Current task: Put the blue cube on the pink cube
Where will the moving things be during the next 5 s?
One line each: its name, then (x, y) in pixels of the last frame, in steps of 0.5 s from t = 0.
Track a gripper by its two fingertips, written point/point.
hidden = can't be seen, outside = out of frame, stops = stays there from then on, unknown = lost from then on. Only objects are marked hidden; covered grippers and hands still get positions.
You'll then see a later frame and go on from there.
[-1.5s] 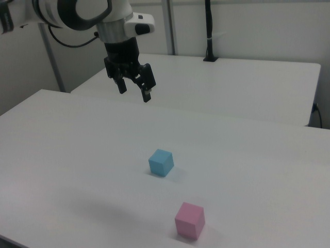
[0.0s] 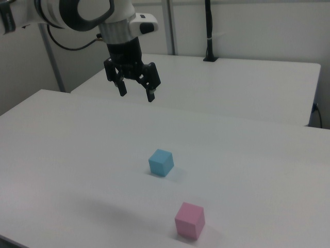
blue cube: (161, 163) (161, 163) (161, 163) (161, 163) (161, 162) (162, 162) (164, 165) (167, 170) (175, 184) (183, 198) (185, 204)
robot gripper: (124, 95)/(151, 101) (129, 113)/(157, 119) (140, 132)/(165, 138) (146, 145)/(169, 150) (150, 150)/(168, 156) (153, 156)/(167, 161) (154, 158)/(170, 165) (156, 161)/(175, 169) (165, 176)/(184, 184) (173, 190)/(193, 199) (174, 193)/(201, 201)

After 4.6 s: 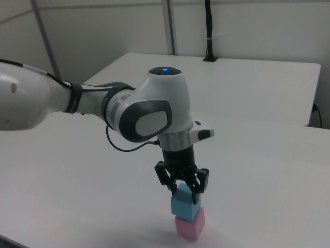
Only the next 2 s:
robot gripper: (175, 194)/(195, 203) (173, 192)/(203, 200) (159, 164)/(188, 172) (141, 130)/(167, 139) (123, 97)/(146, 106)

